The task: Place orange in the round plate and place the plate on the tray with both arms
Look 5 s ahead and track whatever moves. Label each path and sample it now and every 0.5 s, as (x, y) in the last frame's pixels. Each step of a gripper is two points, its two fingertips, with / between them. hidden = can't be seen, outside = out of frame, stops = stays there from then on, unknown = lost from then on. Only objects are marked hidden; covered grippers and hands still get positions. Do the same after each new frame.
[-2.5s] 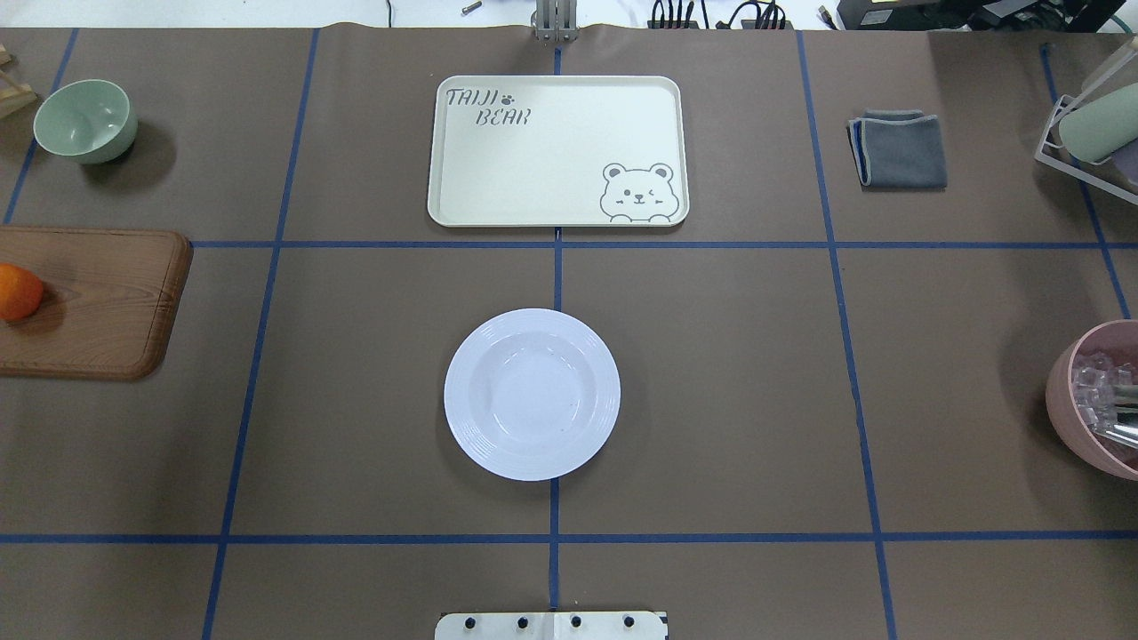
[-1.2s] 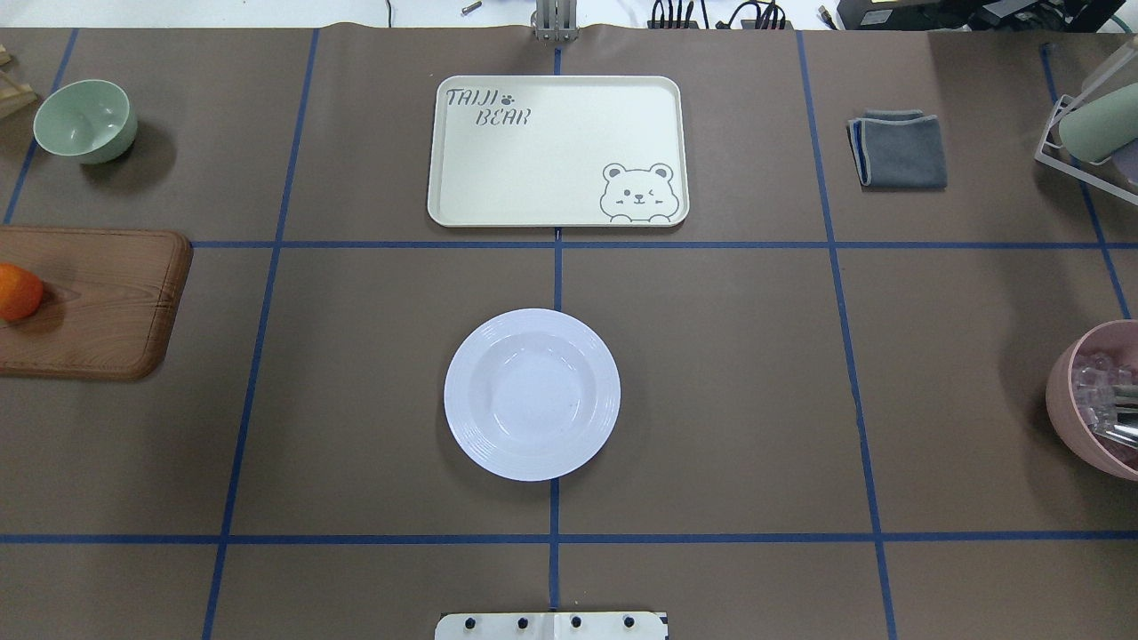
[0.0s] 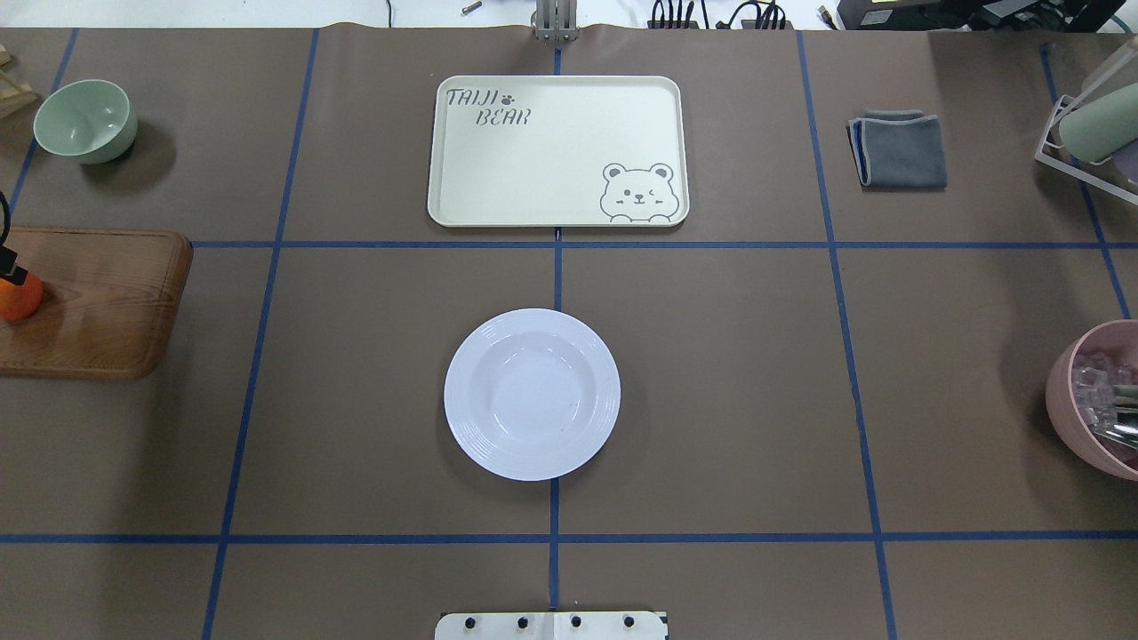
orange: (12, 293) (14, 293) (16, 293) (130, 293) (299, 292) (462, 300) (516, 375) (527, 400) (532, 399) stops
robot's left gripper: outside/(19, 278) outside/(28, 293) outside/(35, 300) (14, 265)/(61, 270) (195, 216)/(245, 208) (439, 313)/(490, 293) (498, 396)/(548, 380) (502, 412)/(552, 397) (508, 409)/(557, 395) (496, 376)/(561, 355) (412, 276)/(479, 262)
robot's right gripper: outside outside outside outside outside outside outside outside outside outside (1052, 218)/(1114, 229)

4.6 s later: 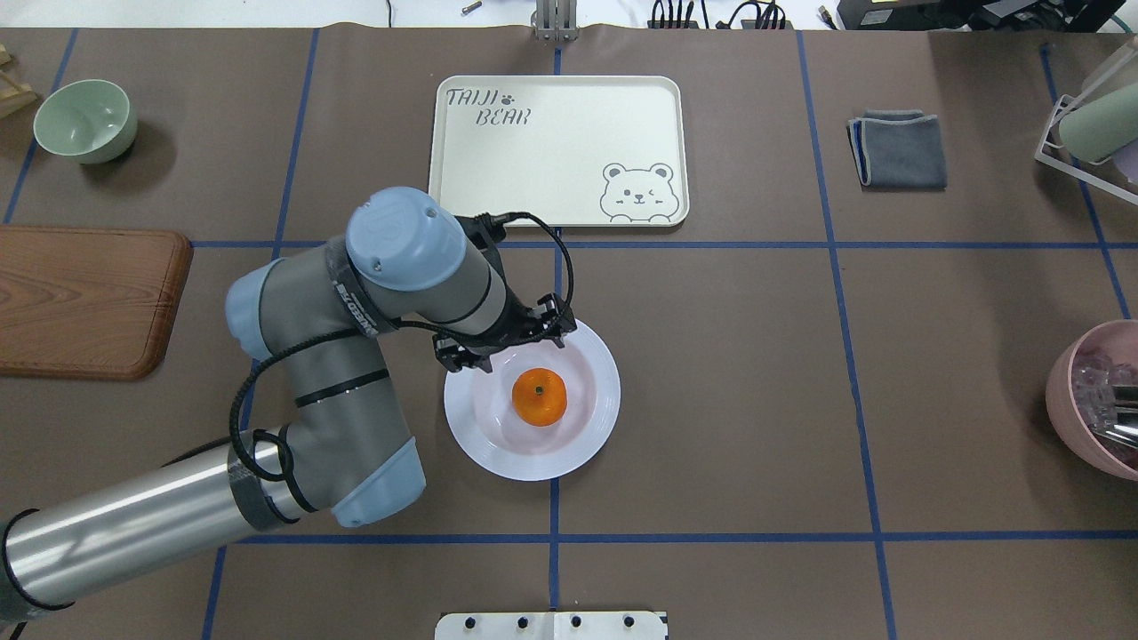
robot's left gripper: (484, 350)/(550, 328) (377, 245)/(444, 232) (250, 167)/(320, 151) (168, 158)/(240, 154) (140, 163)/(211, 159) (128, 162)/(199, 157) (123, 161)/(195, 158) (119, 164)/(190, 162) stops
robot's right gripper: outside (993, 213)/(1054, 225) (804, 217)/(857, 240) (683, 261)/(729, 290) (631, 306)/(672, 335) (607, 323)/(644, 354) (601, 344)/(639, 373) (589, 353)/(627, 382) (575, 364)/(614, 392) (563, 369)/(602, 398) (555, 369)/(594, 398)

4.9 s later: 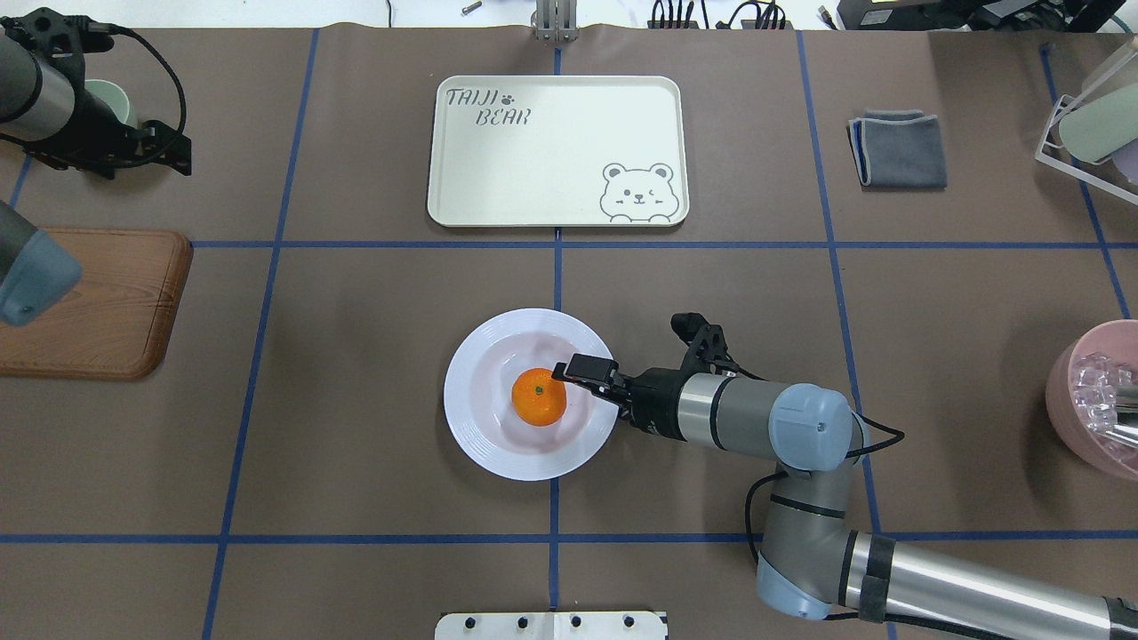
orange: (539, 396) (524, 384) (499, 354) (473, 324) (482, 226) (518, 142) (545, 110) (551, 117) stops
white round plate: (532, 393) (519, 384) (499, 364) (478, 344) (487, 248) (521, 160) (549, 125) (554, 134) stops
robot's left gripper: (113, 170)/(185, 167) (111, 171)/(183, 169) (109, 177)/(181, 174) (106, 178)/(178, 175) (102, 182)/(174, 179) (103, 184)/(175, 181) (104, 183)/(176, 180) (105, 182)/(176, 179) (93, 175)/(166, 171) (25, 164)/(99, 164) outside
robot's right gripper: (556, 369)/(595, 399) (546, 365)/(583, 394) (545, 367)/(560, 380) (529, 347)/(532, 350) (546, 247)/(549, 251) (571, 150)/(574, 154) (592, 134)/(595, 141) (623, 137)/(660, 167) (764, 106)/(827, 133) (1047, 148)/(1121, 147) outside

